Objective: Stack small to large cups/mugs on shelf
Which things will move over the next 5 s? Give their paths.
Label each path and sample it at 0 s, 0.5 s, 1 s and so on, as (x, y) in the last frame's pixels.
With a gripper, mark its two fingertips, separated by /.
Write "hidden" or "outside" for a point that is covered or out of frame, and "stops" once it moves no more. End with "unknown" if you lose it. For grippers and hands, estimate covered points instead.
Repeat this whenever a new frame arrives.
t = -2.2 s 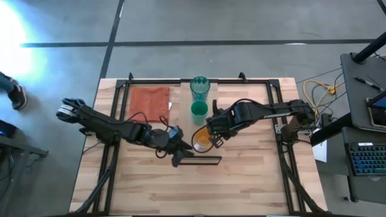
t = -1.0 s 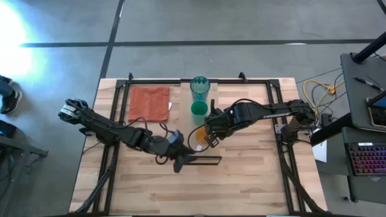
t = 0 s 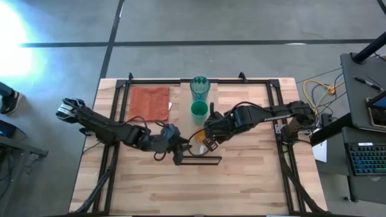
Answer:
robot's left gripper: (191, 143)/(193, 146) (192, 136)/(194, 139) (191, 135)/(193, 138) (183, 142)/(184, 146) (193, 158)/(194, 162) (202, 157)/(203, 160) (199, 149)/(201, 153) (195, 144)/(197, 147) (193, 144)/(195, 147) (191, 143)/(193, 146) (191, 142)/(193, 145)
robot's right gripper: (215, 137)/(215, 137) (206, 149)/(206, 149) (196, 152)/(196, 152) (219, 133)/(219, 133) (220, 118)/(220, 118) (219, 119)/(219, 119) (212, 123)/(212, 123) (212, 126)/(212, 126) (209, 128)/(209, 128) (210, 131)/(210, 131) (209, 132)/(209, 132)

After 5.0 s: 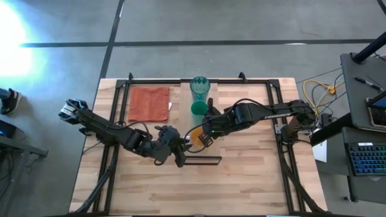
robot's left gripper: (191, 142)/(193, 145) (190, 142)/(193, 145) (190, 140)/(192, 143) (184, 149)/(185, 154) (168, 147)/(165, 151) (169, 134)/(165, 139) (153, 105)/(151, 108) (149, 117)/(148, 119) (150, 117)/(150, 119) (151, 118)/(151, 120) (152, 120)/(152, 122)
robot's right gripper: (209, 132)/(209, 132) (207, 131)/(207, 131) (212, 128)/(212, 128) (218, 112)/(218, 112) (222, 129)/(222, 129) (213, 132)/(213, 132) (231, 117)/(231, 117) (231, 119)/(231, 118) (242, 120)/(242, 120) (253, 120)/(253, 120) (247, 121)/(247, 121)

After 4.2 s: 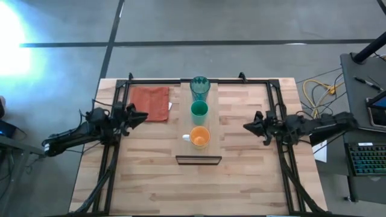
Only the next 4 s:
robot's right gripper: (243, 126)/(243, 126) (252, 117)/(252, 117) (246, 121)/(246, 121) (245, 118)/(245, 118) stops

